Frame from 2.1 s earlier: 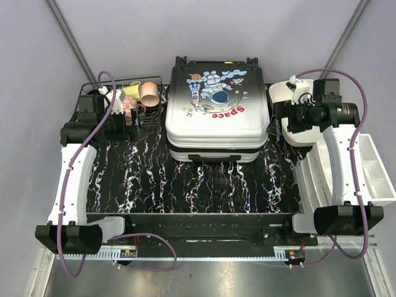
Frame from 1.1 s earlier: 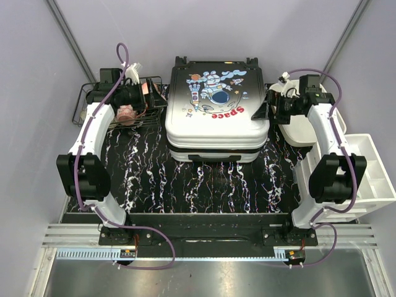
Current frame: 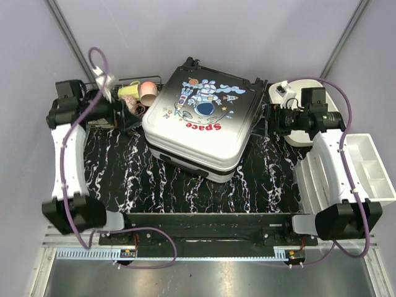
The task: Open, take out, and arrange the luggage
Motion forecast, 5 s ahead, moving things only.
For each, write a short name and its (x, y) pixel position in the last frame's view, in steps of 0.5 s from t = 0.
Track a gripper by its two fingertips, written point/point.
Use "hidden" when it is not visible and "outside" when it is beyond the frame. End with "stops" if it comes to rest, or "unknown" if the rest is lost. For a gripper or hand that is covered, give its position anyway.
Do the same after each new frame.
black and white astronaut suitcase: (203, 121) (203, 121) (203, 121) (202, 123) (196, 134) (193, 137) stops
robot's left gripper: (130, 109)/(143, 120) (173, 179)/(166, 200) (188, 167)/(184, 183) (183, 173)/(182, 174) (155, 183)/(155, 184) (151, 184)/(144, 197) (153, 169)/(152, 183) (154, 164)/(157, 178) (155, 164)/(159, 178) stops
robot's right gripper: (250, 133)/(265, 132) (254, 131)/(270, 132) (254, 131)/(270, 133) (255, 136)/(271, 134) (258, 162)/(270, 151) (256, 163)/(263, 153) (255, 161)/(256, 159) (259, 174)/(263, 168) (253, 162)/(258, 145) (259, 170)/(260, 168) (252, 170)/(256, 162)

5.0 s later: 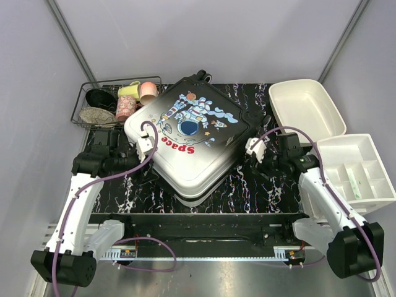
black and white astronaut suitcase: (193, 137) (193, 137) (194, 137) (203, 131) (203, 131) (199, 133) (196, 134) (196, 135) stops
robot's left gripper: (155, 164)/(160, 177) (153, 162)/(160, 173) (149, 157)/(158, 166) (164, 146)/(172, 163) (205, 139)/(214, 161) (202, 147)/(210, 171) (200, 152)/(203, 171) (196, 152)/(199, 170) (189, 142)/(192, 163) (168, 124)/(178, 137) (126, 123)/(140, 122)
robot's right gripper: (253, 173)/(257, 163) (245, 163)/(249, 158) (247, 157)/(247, 157) (259, 150)/(259, 150) (258, 150)/(258, 150) (243, 163)/(243, 163) (256, 161)/(256, 161) (261, 144)/(261, 144) (256, 140)/(256, 140) (254, 138)/(254, 138) (255, 139)/(267, 130)

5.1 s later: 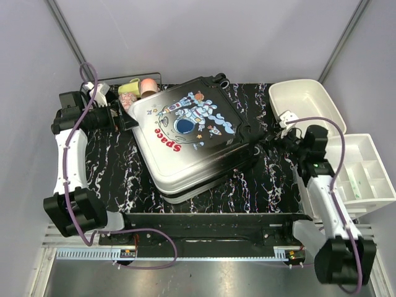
black and white astronaut suitcase: (194, 137) (194, 138) (193, 139) (188, 149) stops
robot's left gripper: (124, 125)/(138, 124) (126, 139)/(139, 134) (135, 145)/(146, 139) (137, 137)/(150, 133) (137, 124)/(150, 124) (135, 127)/(149, 130) (135, 127)/(149, 130) (136, 126)/(149, 129) stops
robot's right gripper: (257, 142)/(272, 129) (251, 120)/(265, 111) (241, 139)/(249, 135) (232, 177)/(239, 170) (243, 166)/(250, 157) (252, 174)/(255, 166) (246, 185)/(246, 173) (242, 185)/(242, 174) (241, 187)/(241, 187) (242, 170)/(242, 170) (240, 156)/(240, 156)

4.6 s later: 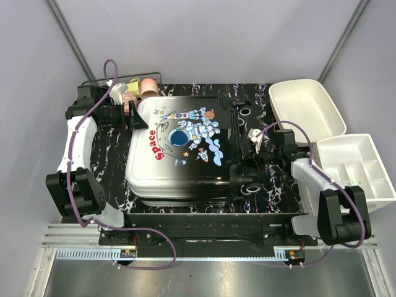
black and white astronaut suitcase: (187, 150) (188, 149) (190, 147) (190, 147) (190, 147) (190, 147) (186, 141) (185, 141) (184, 141) stops
robot's left gripper: (136, 126)/(148, 127) (140, 127)/(151, 126) (156, 98)/(168, 106) (195, 155)/(189, 182) (231, 189)/(216, 211) (228, 193)/(218, 206) (211, 189)/(203, 201) (211, 188)/(203, 198) (213, 183)/(203, 196) (189, 189)/(175, 211) (140, 135)/(157, 149)
robot's right gripper: (242, 163)/(242, 163) (240, 159)/(240, 159) (236, 174)/(236, 174) (240, 171)/(240, 171) (243, 167)/(243, 167) (251, 156)/(251, 156) (258, 141)/(258, 141) (258, 131)/(258, 131) (253, 124)/(254, 123) (250, 150)/(264, 142) (254, 130)/(270, 121)

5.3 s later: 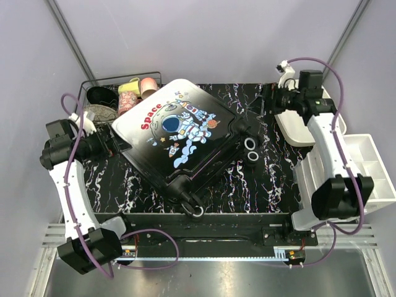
black and white astronaut suitcase: (183, 142) (182, 144) (186, 150) stops
robot's left gripper: (116, 155)/(132, 146) (126, 153)/(137, 142) (127, 133)/(140, 126) (125, 126)/(139, 122) (127, 123)/(141, 121) (127, 123)/(141, 121) (125, 126)/(138, 124) (125, 126)/(137, 122) (128, 124)/(140, 121) (150, 105)/(165, 108) (130, 117)/(147, 121)
robot's right gripper: (246, 109)/(261, 106) (238, 142)/(246, 140) (239, 171)/(247, 165) (255, 175)/(262, 164) (243, 189)/(246, 175) (243, 178)/(245, 172) (245, 173)/(245, 173) (248, 163)/(248, 163) (241, 152)/(241, 152) (244, 175)/(244, 175) (242, 177)/(242, 177)

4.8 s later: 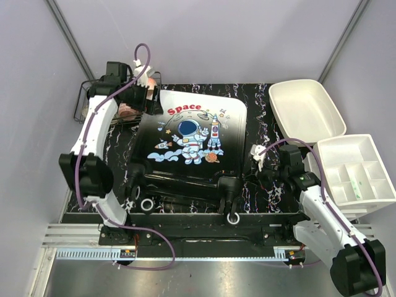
black and white astronaut suitcase: (189, 151) (189, 151) (195, 148) (200, 145) (199, 144) (196, 142) (194, 140) (194, 140) (194, 140) (193, 140) (190, 140)
robot's left gripper: (147, 107)/(163, 112) (144, 122)/(155, 123) (155, 108)/(161, 109) (163, 91)/(177, 97) (126, 142)/(144, 154) (121, 145)/(133, 153) (121, 123)/(137, 135) (165, 168)/(174, 186) (178, 190)/(186, 208) (178, 193)/(184, 203) (163, 189)/(165, 202)
robot's right gripper: (242, 178)/(242, 178) (244, 169)/(244, 169) (248, 152)/(248, 152) (253, 160)/(253, 160) (247, 163)/(247, 163) (247, 163)/(247, 163) (254, 152)/(254, 152) (252, 153)/(252, 153) (252, 152)/(252, 152) (252, 152)/(252, 152) (257, 151)/(257, 151)

